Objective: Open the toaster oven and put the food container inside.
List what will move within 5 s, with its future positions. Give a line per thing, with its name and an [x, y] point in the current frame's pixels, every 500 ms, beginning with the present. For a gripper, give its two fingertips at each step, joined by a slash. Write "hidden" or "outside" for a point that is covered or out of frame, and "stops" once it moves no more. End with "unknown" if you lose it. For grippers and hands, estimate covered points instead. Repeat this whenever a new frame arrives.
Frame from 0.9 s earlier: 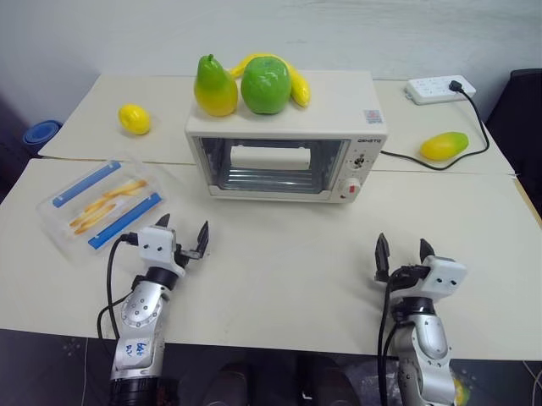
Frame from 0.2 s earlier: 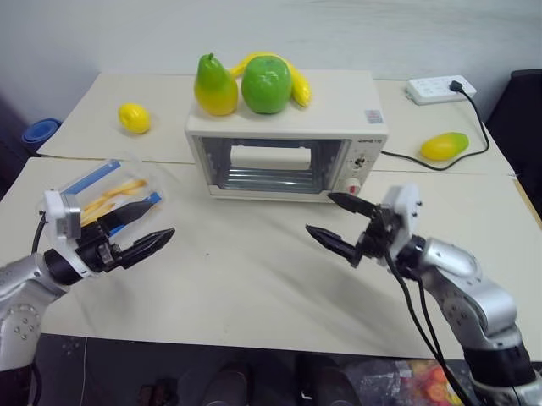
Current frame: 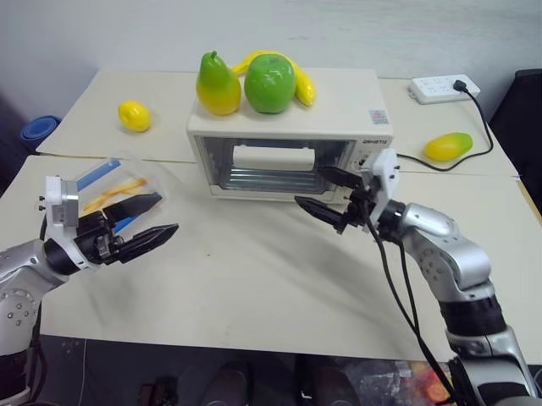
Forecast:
glass toaster oven door with white handle: [269, 165] [269, 165] [267, 204] [266, 218] [266, 230] stops
clear food container with blue clips: [102, 208] [98, 206] [98, 206] [98, 206] [98, 206] [97, 206] [95, 206] [127, 207] [181, 208] [237, 204] [258, 202]
left gripper: [162, 196]/[178, 225] [172, 196]/[190, 225] [169, 167]/[177, 178] [185, 201]/[191, 208] [187, 234]/[192, 239] [130, 225]/[134, 230] [73, 216]/[75, 221] [97, 209]/[98, 214] [145, 201]/[145, 205] [199, 195]/[197, 199] [202, 177]/[204, 180]
right gripper: [295, 198]/[317, 170] [274, 192]/[296, 163] [271, 253]/[290, 212] [305, 266]/[325, 228] [332, 270]/[352, 236] [315, 262]/[334, 223] [298, 254]/[316, 209] [302, 251]/[323, 208] [315, 252]/[337, 212] [325, 256]/[350, 219] [331, 263]/[354, 231]

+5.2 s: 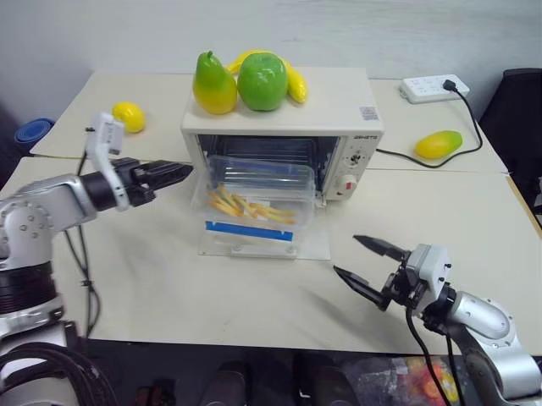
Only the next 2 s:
clear food container with blue clips: [257, 202] [260, 204] [267, 173] [264, 164] [263, 164]
left gripper: [188, 166]/[193, 168] [197, 239]/[199, 242] [235, 201]/[237, 205] [228, 188]/[229, 191] [189, 220]/[195, 257]
right gripper: [333, 266]/[353, 236] [300, 271]/[302, 269] [291, 212]/[293, 209] [294, 200]/[296, 198] [345, 246]/[346, 244]

